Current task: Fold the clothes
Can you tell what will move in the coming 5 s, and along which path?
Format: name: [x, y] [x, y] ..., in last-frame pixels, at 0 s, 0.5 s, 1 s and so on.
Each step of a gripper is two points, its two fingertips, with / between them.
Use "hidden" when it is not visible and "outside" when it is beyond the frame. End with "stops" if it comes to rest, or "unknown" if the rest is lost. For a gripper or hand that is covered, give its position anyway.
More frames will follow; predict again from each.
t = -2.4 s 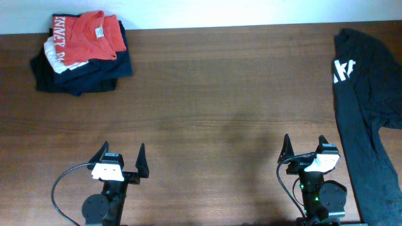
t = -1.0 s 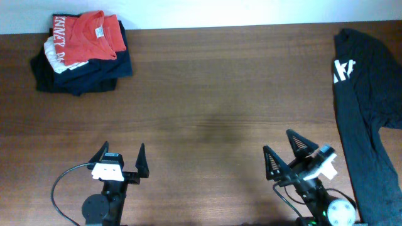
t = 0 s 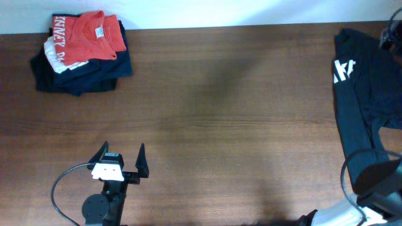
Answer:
dark green T-shirt with white lettering: [373, 119] [373, 119] [373, 119] [373, 119] [373, 119] [373, 119] [274, 106] [230, 103] [224, 106] [218, 110] [217, 110]
robot's left gripper: [106, 143]/[140, 144] [106, 143]/[140, 144] [106, 143]/[140, 144] [106, 143]/[140, 144] [106, 143]/[140, 144] [106, 143]/[140, 144] [106, 143]/[140, 144] [105, 143]/[139, 143] [109, 139]/[144, 143] [110, 101]/[145, 108] [159, 109]/[183, 110]
robot's right gripper: [383, 32]/outside [376, 80]/[401, 95] [375, 91]/[394, 104] [379, 99]/[381, 100] [379, 99]/[383, 102] [382, 100]/[382, 100] [292, 47]/[292, 47] [209, 83]/[235, 82] [302, 70]/[328, 83] [296, 82]/[321, 94] [295, 88]/[322, 100]

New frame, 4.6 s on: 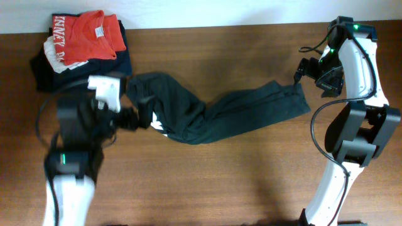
dark green T-shirt with white lettering: [217, 110] [217, 110] [218, 109] [224, 99] [225, 97] [225, 97] [226, 97] [226, 97] [223, 97] [223, 97] [227, 98]
robot's left gripper: [120, 92]/[152, 98] [164, 114]/[190, 119] [179, 120]/[180, 120] [153, 69]/[181, 75] [140, 88]/[169, 93] [140, 89]/[169, 95] [140, 89]/[169, 95] [138, 90]/[168, 94] [119, 97]/[149, 94] stops
robot's right gripper: [296, 84]/[321, 96] [295, 88]/[322, 100] [290, 88]/[317, 100] [287, 88]/[314, 100] [267, 71]/[288, 78] [272, 80]/[285, 84] [283, 88]/[287, 89] [310, 77]/[310, 77] [283, 84]/[297, 90] [285, 89]/[294, 92] [297, 93]/[297, 93]

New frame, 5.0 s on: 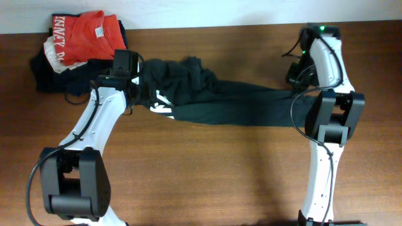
dark green T-shirt with white lettering: [227, 98] [248, 93] [269, 89] [265, 110] [243, 108] [185, 90] [182, 96] [182, 97] [202, 76] [209, 73] [214, 72]
robot's left gripper: [119, 97]/[149, 94] [121, 97]/[150, 94] [132, 89]/[160, 86] [156, 99]/[181, 98] [171, 107]/[171, 107] outside [96, 45]/[127, 43] [94, 57]/[129, 56] [110, 63]/[143, 60] [138, 112]/[164, 109] [155, 88]/[155, 88]
robot's right gripper: [297, 93]/[297, 93] [358, 57]/[358, 57] [373, 43]/[373, 43] [371, 39]/[374, 41] [359, 35]/[376, 43] [320, 69]/[346, 84] [230, 99]/[254, 102] [225, 116]/[230, 117] [332, 39]/[357, 59] [293, 59]/[321, 73] [281, 64]/[309, 77]

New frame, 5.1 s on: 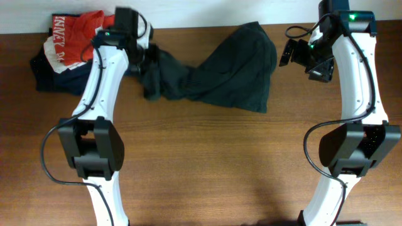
dark green T-shirt with white lettering: [215, 72] [215, 69] [215, 69] [215, 69] [221, 70] [155, 128] [128, 152] [127, 149] [126, 149] [134, 144] [200, 110]
robot's left gripper: [154, 63]/[154, 63] [131, 66]/[158, 64] [147, 84]/[171, 84] [157, 89]/[157, 89] [163, 70]/[163, 70] [68, 71]/[68, 71] [69, 49]/[69, 49] [17, 60]/[17, 60] [32, 61]/[32, 61] [33, 60]/[33, 60] [95, 55]/[95, 55]
robot's right gripper: [281, 64]/[309, 77] [280, 69]/[309, 81] [280, 69]/[308, 81] [280, 69]/[308, 81] [280, 74]/[309, 86] [277, 78]/[305, 92] [232, 88]/[260, 93] [191, 180]/[217, 168] [158, 194]/[182, 176] [170, 188]/[172, 187] [297, 84]/[298, 84]

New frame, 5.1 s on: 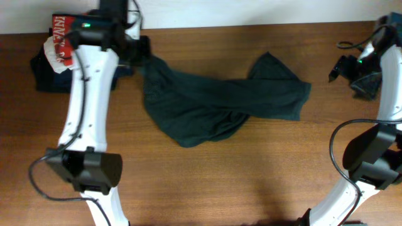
dark green T-shirt with white lettering: [218, 101] [218, 101] [221, 101] [223, 102] [226, 102] [227, 101] [227, 101] [227, 101] [229, 101] stops
robot's left gripper: [137, 57]/[137, 57] [136, 62]/[137, 62] [135, 62]/[136, 62] [127, 50]/[127, 50] [146, 58]/[146, 58] [147, 65]/[148, 65] [146, 66]/[149, 66] [146, 66]/[150, 66] [145, 71]/[149, 71] [157, 86]/[176, 86] [173, 81]/[173, 81]
robot's right gripper: [329, 82]/[352, 96] [272, 115]/[299, 125] [285, 120]/[287, 121] [333, 90]/[333, 90] [312, 77]/[323, 83] [317, 87]/[329, 93] [311, 86]/[323, 92] [312, 93]/[317, 94] [328, 93]/[328, 93] [329, 75]/[330, 75] [322, 67]/[322, 67]

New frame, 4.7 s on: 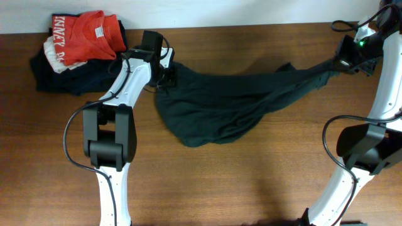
dark green T-shirt with white lettering: [231, 100] [231, 97] [228, 87] [202, 103] [200, 104] [203, 105] [217, 109] [233, 112] [244, 113] stops
robot's left gripper: [164, 81]/[177, 81] [169, 66]/[169, 66] [132, 41]/[132, 41] [126, 41]/[136, 41] [118, 48]/[141, 49] [118, 49]/[141, 50] [117, 49]/[142, 50] [131, 54]/[162, 56] [141, 73]/[163, 66] [151, 86]/[166, 77] [153, 86]/[165, 79]
robot's right gripper: [332, 68]/[332, 68] [322, 66]/[322, 66] [341, 58]/[343, 59] [312, 82]/[320, 85] [245, 128]/[262, 133] [247, 128]/[264, 132] [266, 137]/[267, 137] [337, 91]/[338, 91] stops

